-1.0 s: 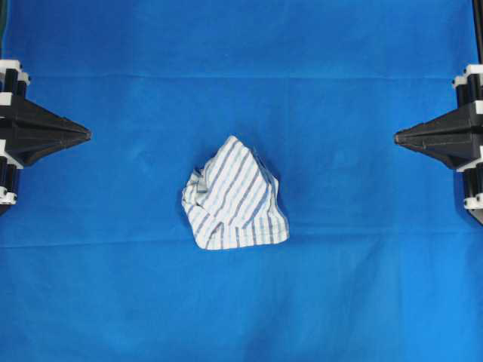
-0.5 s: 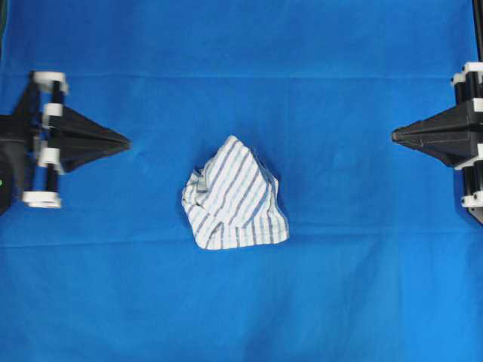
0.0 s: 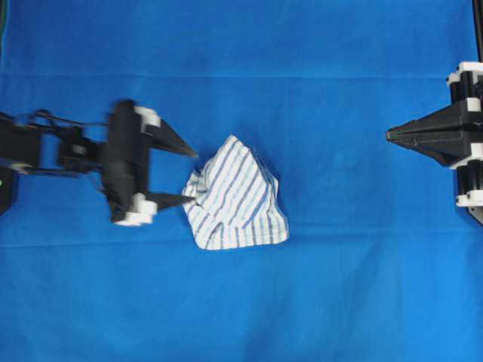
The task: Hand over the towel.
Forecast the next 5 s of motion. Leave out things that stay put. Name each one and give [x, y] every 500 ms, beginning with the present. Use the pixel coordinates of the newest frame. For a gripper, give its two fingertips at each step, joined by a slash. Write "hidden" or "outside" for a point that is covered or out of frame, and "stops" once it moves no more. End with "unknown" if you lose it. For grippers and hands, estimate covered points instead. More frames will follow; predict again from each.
blue-striped white towel: [235, 197] [237, 198] [241, 195] [248, 183] [254, 166] [246, 159] [230, 160] [214, 160] [215, 161] [217, 162] [226, 161]
robot's left gripper: [199, 151]/[197, 204] [229, 172]/[228, 221] [229, 191]/[228, 204] [245, 169]/[245, 175] [237, 138]/[237, 146] [237, 139]/[237, 146] [237, 139]/[237, 146] [237, 139]/[237, 146] [242, 142]/[242, 149] [239, 111]/[235, 179] [164, 93]/[158, 172]
robot's right gripper: [383, 155]/[381, 137] [376, 158]/[375, 140] [376, 158]/[374, 141] [377, 157]/[375, 139] [377, 156]/[375, 139] [347, 166]/[345, 148] [265, 211]/[258, 144] [215, 217]/[210, 151] [214, 192]/[212, 168] [214, 192]/[212, 168] [227, 190]/[225, 165]

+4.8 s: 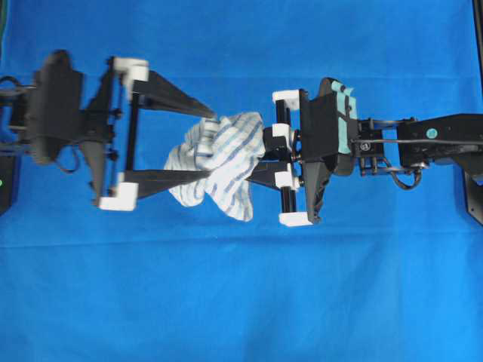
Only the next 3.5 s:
blue-striped white towel: [218, 162] [236, 160] [233, 166] [223, 177] [221, 180] [221, 178] [222, 175] [223, 173]
robot's left gripper: [211, 103]/[206, 179] [119, 86]/[112, 167] [124, 90]/[117, 169] [131, 94]/[124, 171] [136, 97]/[130, 174] stops
robot's right gripper: [214, 191]/[212, 167] [244, 187]/[241, 163] [237, 187]/[236, 164] [222, 199]/[222, 180] [231, 202]/[231, 185] [232, 217]/[234, 171] [241, 192]/[241, 137] [282, 175]/[280, 107]

